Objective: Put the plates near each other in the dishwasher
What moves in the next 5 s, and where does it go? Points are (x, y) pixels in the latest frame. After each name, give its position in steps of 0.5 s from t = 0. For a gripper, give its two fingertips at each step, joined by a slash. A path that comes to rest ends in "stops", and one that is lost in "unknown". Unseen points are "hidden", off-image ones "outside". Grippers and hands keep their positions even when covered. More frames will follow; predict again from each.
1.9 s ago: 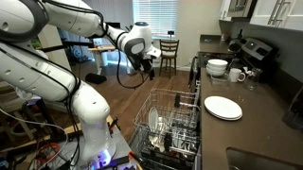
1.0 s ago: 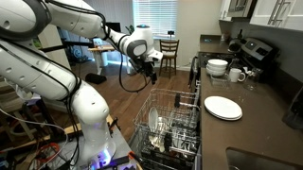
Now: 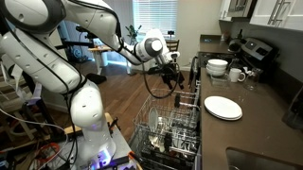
gripper: (182, 89)/(172, 89) (185, 89)/(174, 90) (196, 89)/(184, 93) (204, 88)/(192, 93) (210, 88)/(198, 95) (211, 89)/(199, 96) (211, 91)/(199, 98) (211, 94)/(199, 101) (214, 95)/(203, 102) stops

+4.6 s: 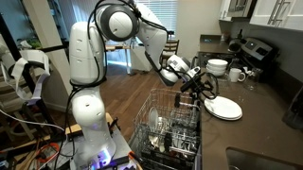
white plate: (223, 107) (224, 107) (224, 108) (225, 108) (226, 108) (227, 108) (227, 107) (227, 105) (227, 103) (224, 98) (219, 94)
gripper: (214, 96)/(204, 102) (215, 95)/(205, 102) (214, 95)/(205, 102) (213, 96)/(207, 102) (213, 97)/(207, 102) (213, 99)/(208, 103) (211, 102)/(210, 103) (213, 101)/(212, 101) (210, 96)/(210, 97) (207, 91)/(207, 92) (206, 88)/(205, 88)

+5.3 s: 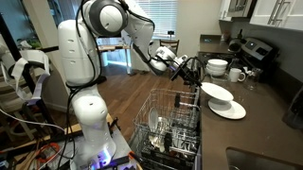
white plate: (217, 92) (212, 91) (207, 90) (202, 89) (197, 87) (192, 87) (188, 87) (183, 87) (178, 90) (173, 93) (169, 96)
gripper: (202, 86)/(201, 86) (198, 82)/(198, 82) (195, 84)/(195, 84) (188, 83)/(188, 84) (181, 83)/(180, 83) (179, 81)/(179, 81) (175, 81)/(175, 82) (171, 81)/(170, 82) (166, 84)/(166, 84) (163, 85)/(163, 85) (160, 87)/(160, 88)

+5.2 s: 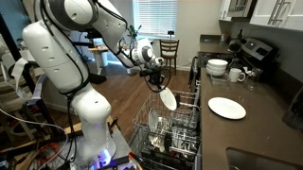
white plate: (168, 98) (169, 100) (168, 102) (168, 104) (167, 105) (164, 108) (160, 110) (160, 112) (159, 114) stops
gripper: (161, 89)/(160, 89) (163, 92)/(162, 92) (163, 92)/(162, 92) (164, 94)/(163, 94) (163, 96)/(162, 96) (160, 98)/(160, 98) (157, 100)/(157, 100) (155, 103)/(155, 103) stops

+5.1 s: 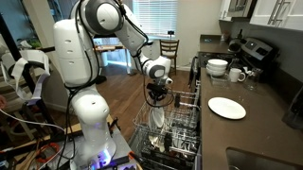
white plate: (159, 116) (157, 114) (157, 112) (157, 110) (155, 110) (154, 113) (154, 115) (155, 117) (157, 119) stops
gripper: (155, 104)/(154, 104) (154, 103)/(154, 103) (154, 100)/(153, 100) (153, 99)/(153, 99) (152, 99)/(152, 99) (151, 101)/(150, 101) (152, 103)/(151, 103) (154, 106)/(154, 106) (155, 108)/(155, 108) (156, 110)/(155, 110) (156, 112)/(156, 112)

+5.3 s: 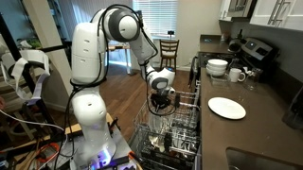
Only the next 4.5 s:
gripper: (157, 112)/(156, 111) (159, 111)/(153, 108) (168, 104)/(157, 102) (178, 98)/(166, 101) (187, 96)/(176, 101) (188, 95)/(178, 101) (191, 92)/(182, 99) (199, 86)/(190, 94) (207, 87)/(199, 95) (213, 92)/(205, 98)

